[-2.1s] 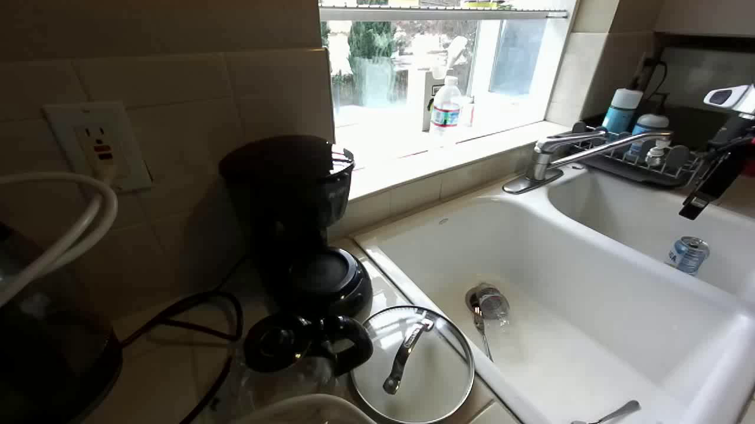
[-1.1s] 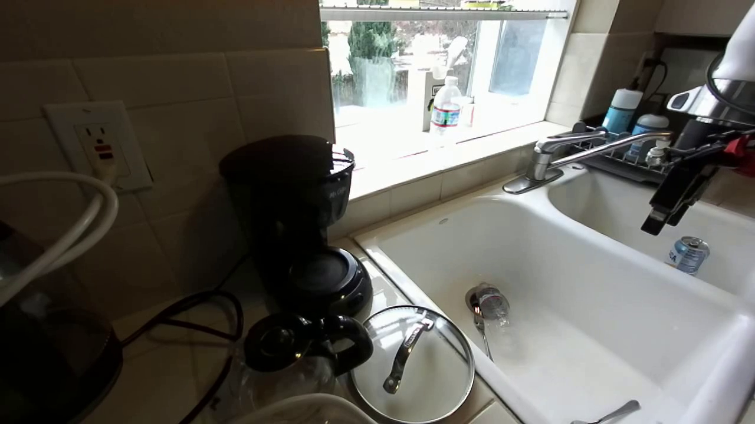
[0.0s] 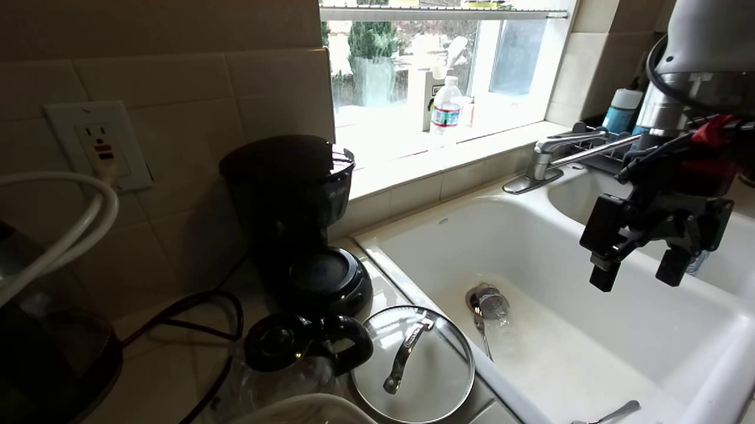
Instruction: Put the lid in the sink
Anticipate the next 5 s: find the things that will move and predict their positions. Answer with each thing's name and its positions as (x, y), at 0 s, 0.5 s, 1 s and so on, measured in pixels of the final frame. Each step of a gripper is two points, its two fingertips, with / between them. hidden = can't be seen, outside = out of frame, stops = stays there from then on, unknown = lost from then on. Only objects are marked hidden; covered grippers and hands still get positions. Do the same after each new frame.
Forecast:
glass pot lid: (413, 364) (413, 364) (413, 364) (413, 364) (413, 364) (413, 364) (416, 366) (421, 369) (434, 353) (451, 328) (479, 302)
gripper: (663, 283)/(602, 288) (663, 283)/(603, 289) (616, 289)/(543, 283) (525, 322)/(451, 301) (467, 334)/(402, 305) (461, 349)/(393, 323) (456, 349)/(392, 326) (437, 345)/(411, 337) (430, 343)/(418, 339) (444, 322)/(432, 319) (507, 225)/(494, 222)

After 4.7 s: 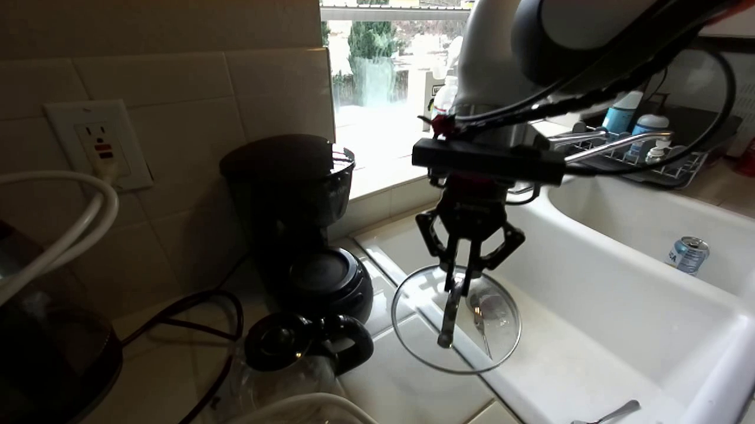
glass pot lid: (457, 319) (490, 293) (523, 266) (525, 258) (512, 274) (498, 295) (485, 314) (479, 324) stops
gripper: (463, 293)/(450, 290) (521, 209)/(510, 206) (534, 249)/(524, 246) (531, 243)/(522, 240) (518, 259)/(509, 256) (507, 287)/(499, 285) (488, 302)/(481, 300) (479, 310)/(471, 307) (497, 307)/(464, 301) (578, 235)/(533, 243) (605, 168)/(571, 183)

